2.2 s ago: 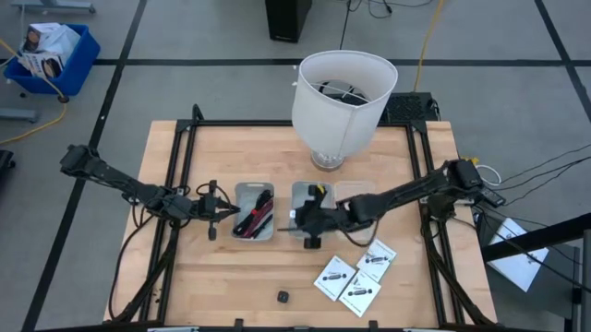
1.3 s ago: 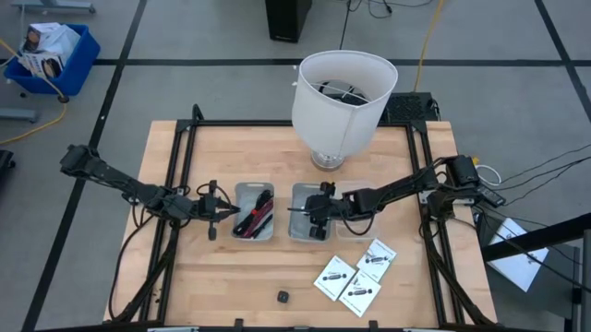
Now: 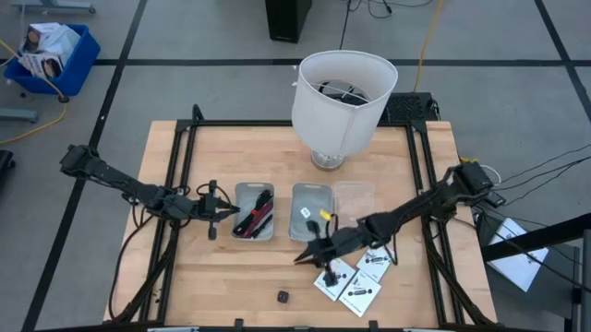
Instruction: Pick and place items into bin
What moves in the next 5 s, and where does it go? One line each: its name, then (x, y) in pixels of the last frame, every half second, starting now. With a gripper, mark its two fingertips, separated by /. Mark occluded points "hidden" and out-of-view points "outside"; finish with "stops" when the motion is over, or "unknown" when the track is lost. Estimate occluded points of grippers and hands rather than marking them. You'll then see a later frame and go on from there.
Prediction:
robot's right gripper: (294, 262)/(294, 260) (286, 293)/(279, 279) (284, 315)/(275, 299) (283, 299)/(277, 283) (282, 296)/(278, 285) (281, 276)/(278, 267) (307, 211)/(308, 202) (303, 204)/(306, 196) (309, 201)/(312, 194) stops

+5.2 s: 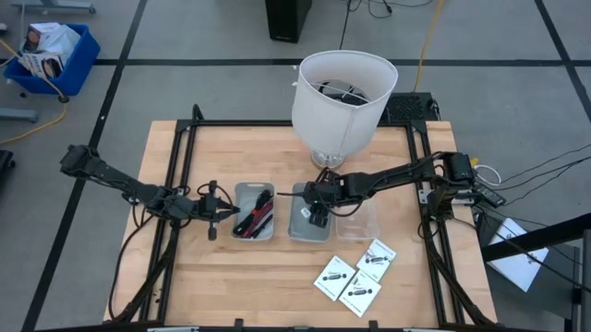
robot's right gripper: (309, 204)/(312, 194) (314, 197)/(316, 187) (334, 213)/(334, 213) (352, 250)/(352, 250) (385, 257)/(385, 257) (391, 265)/(391, 265) (397, 265)/(393, 255) (394, 270)/(387, 262) (399, 267)/(391, 260) (393, 266)/(387, 260) (389, 268)/(384, 263)

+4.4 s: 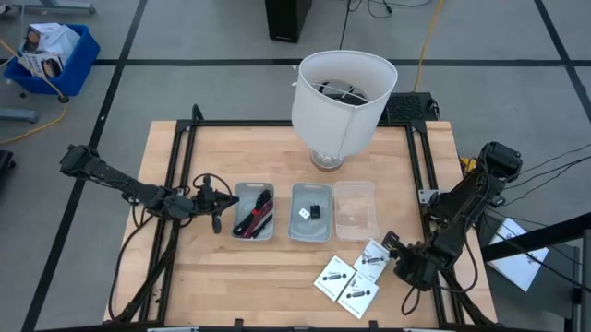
white instruction booklet: (371, 261) (371, 261) (370, 262) (370, 262) (365, 245) (359, 223) (353, 202) (352, 205) (352, 208) stops
robot's right gripper: (394, 265)/(388, 260) (390, 267)/(385, 263) (386, 267)/(384, 265) (387, 268)/(387, 268) (381, 262)/(381, 262) (360, 232)/(360, 232) (353, 213)/(353, 213) (347, 203)/(347, 203) (343, 212)/(343, 212) stops

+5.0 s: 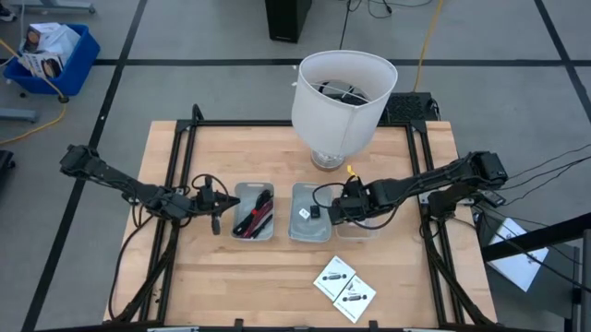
white instruction booklet: (355, 299) (355, 299) (355, 299) (355, 299) (355, 299) (355, 300) (356, 300) (351, 275) (345, 251) (344, 205) (347, 205)
robot's right gripper: (345, 212)/(347, 212) (338, 209)/(342, 208) (350, 252)/(348, 245) (358, 284)/(355, 278) (350, 292)/(346, 287) (351, 290)/(347, 285) (357, 288)/(353, 283) (357, 287)/(357, 287) (355, 255)/(355, 255) (356, 189)/(356, 189) (356, 202)/(356, 202)

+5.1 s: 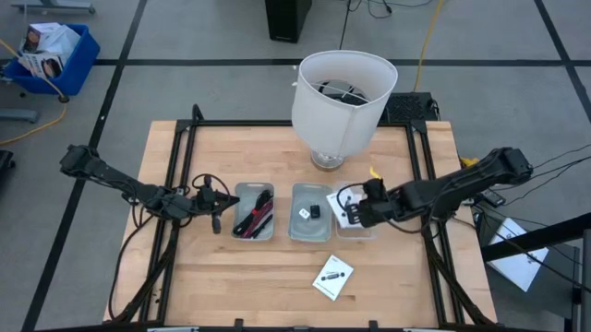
white instruction booklet: (332, 278) (332, 278) (332, 278) (332, 278) (332, 278) (332, 278) (332, 278) (332, 278) (332, 278) (336, 262) (343, 235)
robot's right gripper: (357, 206)/(357, 206) (367, 210)/(367, 210) (368, 209)/(368, 209) (366, 209)/(367, 209) (364, 209)/(368, 208) (345, 205)/(348, 200) (344, 282)/(340, 276) (346, 292)/(340, 283) (344, 290)/(335, 278) (341, 287)/(338, 283) (338, 285)/(338, 285)

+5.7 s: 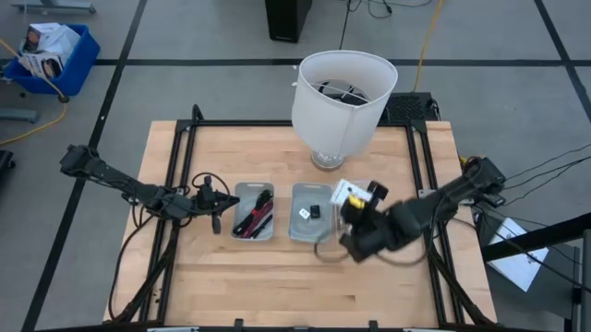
white instruction booklet: (352, 197) (352, 201) (352, 206) (351, 211) stops
robot's left gripper: (240, 199)/(240, 201) (240, 199)/(240, 201) (240, 199)/(240, 201) (240, 199)/(240, 201) (240, 201)/(240, 203) (237, 214)/(237, 214) (236, 196)/(236, 196) (241, 188)/(241, 188) (236, 200)/(236, 200) (226, 202)/(226, 202) (229, 206)/(229, 206)
robot's right gripper: (346, 204)/(346, 204) (352, 187)/(352, 187) (351, 203)/(351, 203) (344, 205)/(347, 204) (340, 196)/(344, 193) (361, 204)/(361, 204) (377, 197)/(378, 197) (384, 186)/(384, 186) (382, 189)/(382, 189) (381, 193)/(381, 193) (375, 190)/(375, 190)

